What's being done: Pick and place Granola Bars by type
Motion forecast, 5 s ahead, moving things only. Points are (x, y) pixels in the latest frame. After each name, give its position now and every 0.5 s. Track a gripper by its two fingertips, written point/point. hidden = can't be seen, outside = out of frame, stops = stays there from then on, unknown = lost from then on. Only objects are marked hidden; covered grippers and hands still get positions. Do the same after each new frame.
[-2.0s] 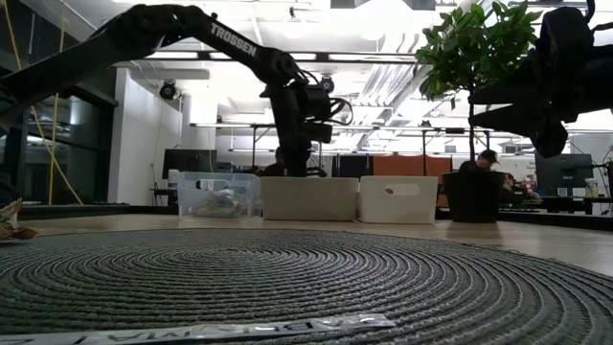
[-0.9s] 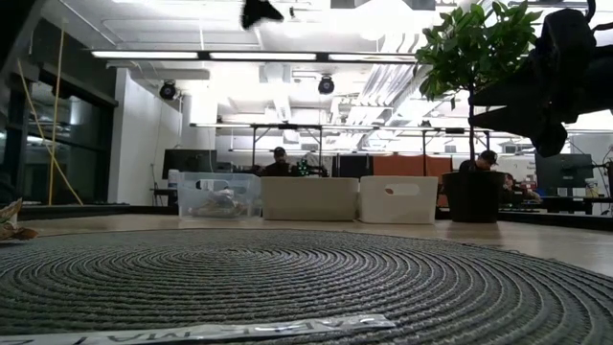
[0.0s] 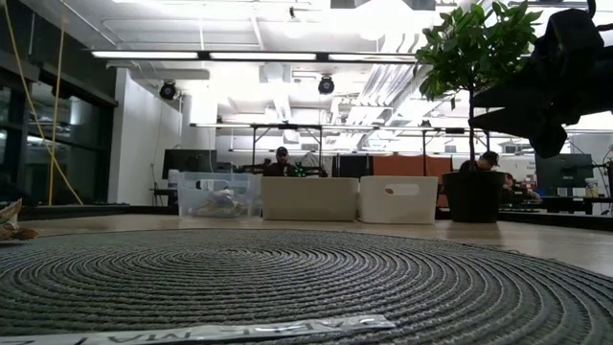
blue granola bar: (8, 224) (8, 224) (8, 224) (8, 224) (8, 224) (8, 224) (8, 224) (8, 224) (13, 219) (18, 214) (25, 195)
robot's left gripper: outside (134, 40)/(139, 4) (67, 86)/(101, 60) outside/(52, 122) outside/(10, 159) outside outside/(6, 201) outside outside outside (3, 194)/(34, 191)

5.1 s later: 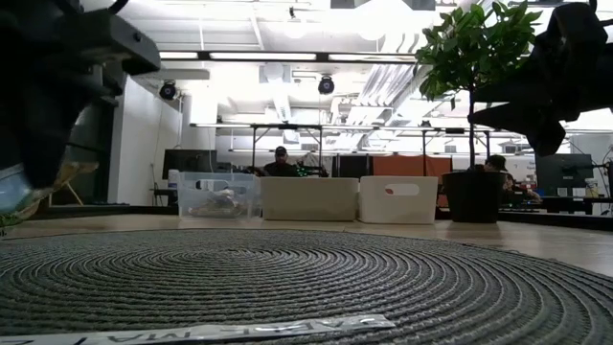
blue granola bar: (27, 188) (66, 223) (67, 226) (67, 226) (65, 225) (52, 213) (41, 201) (46, 188) (51, 175) (179, 97) (299, 29)
round gray woven mat: (239, 253) (239, 253) (239, 253) (240, 253) (240, 253) (224, 253) (208, 251) (211, 252) (215, 252) stops
robot's left gripper: (14, 185)/(44, 182) (52, 174)/(70, 170) (37, 188)/(51, 186) (51, 203)/(94, 200) (26, 246)/(62, 251) (16, 244)/(36, 248) (5, 226)/(22, 228) (12, 205)/(23, 206) (32, 201)/(37, 201) (189, 105)/(193, 101) (325, 17)/(327, 11)
robot's right gripper: (470, 99)/(469, 116) (470, 99)/(469, 116) (470, 99)/(469, 116) (470, 99)/(469, 116) (470, 100)/(470, 117) (470, 101)/(470, 118) (471, 103)/(470, 120) (471, 106)/(470, 122) (470, 105)/(470, 121) (471, 98)/(469, 115) (446, 28)/(439, 51)

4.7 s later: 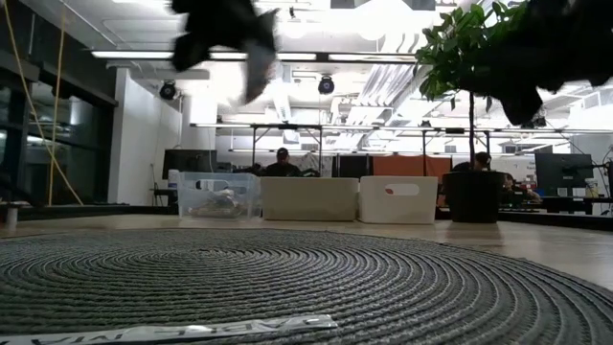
blue granola bar: (255, 53) (329, 13) (341, 3) (331, 2) (329, 4) (337, 4) stops
robot's left gripper: (266, 60)/(269, 55) (336, 5)/outside outside outside outside outside outside outside outside stops
robot's right gripper: (462, 65)/(456, 84) outside/(432, 21) outside outside outside/(332, 11) outside/(333, 4) outside/(303, 2) outside/(289, 8) outside/(293, 8) outside/(295, 3) outside/(296, 0)

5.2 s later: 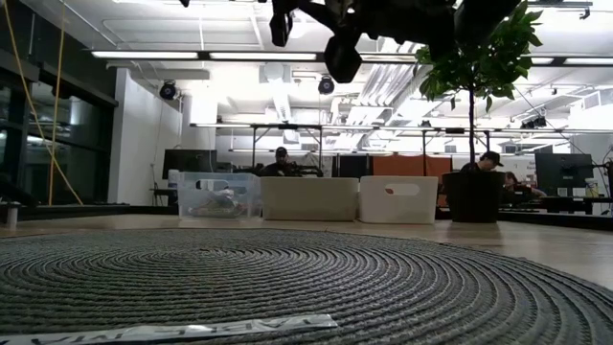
blue granola bar: (337, 6) (336, 9) (329, 32) (355, 124) (386, 154) (399, 169) (403, 179) (398, 190) stops
robot's left gripper: outside outside outside outside outside outside outside outside outside (260, 2)/outside (247, 11)/outside
robot's right gripper: outside/(295, 1) outside/(296, 9) (296, 28)/(294, 37) (330, 138)/(333, 141) (370, 167)/(374, 169) (383, 185)/(389, 187) (381, 188)/(390, 192) (374, 185)/(389, 192) (366, 159)/(379, 167) (349, 61)/(352, 80) outside/(378, 10)

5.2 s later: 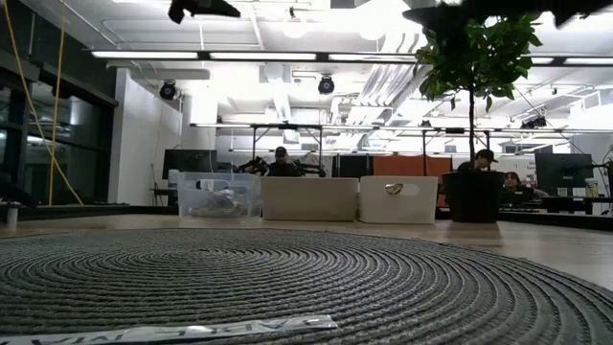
robot's left gripper: (241, 11)/outside (214, 16)/outside (170, 33)/(184, 3) (60, 51)/(99, 17) outside outside outside outside outside outside outside
robot's right gripper: outside/(397, 10) outside/(438, 24) (451, 9)/(441, 34) (449, 15)/(440, 38) (449, 18)/(440, 41) stops

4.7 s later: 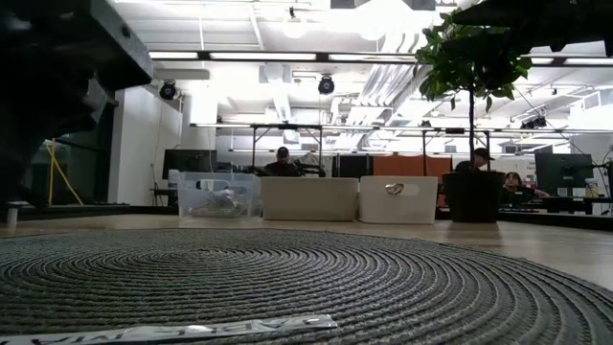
blue-green granola bar: hidden hidden hidden (5, 153) (110, 71) hidden hidden hidden (376, 50) (379, 93) (382, 137)
robot's left gripper: outside outside outside outside (138, 79)/(152, 64) outside outside (353, 7)/outside (381, 51)/(383, 43) (377, 114)/(381, 108) (378, 144)/(383, 140)

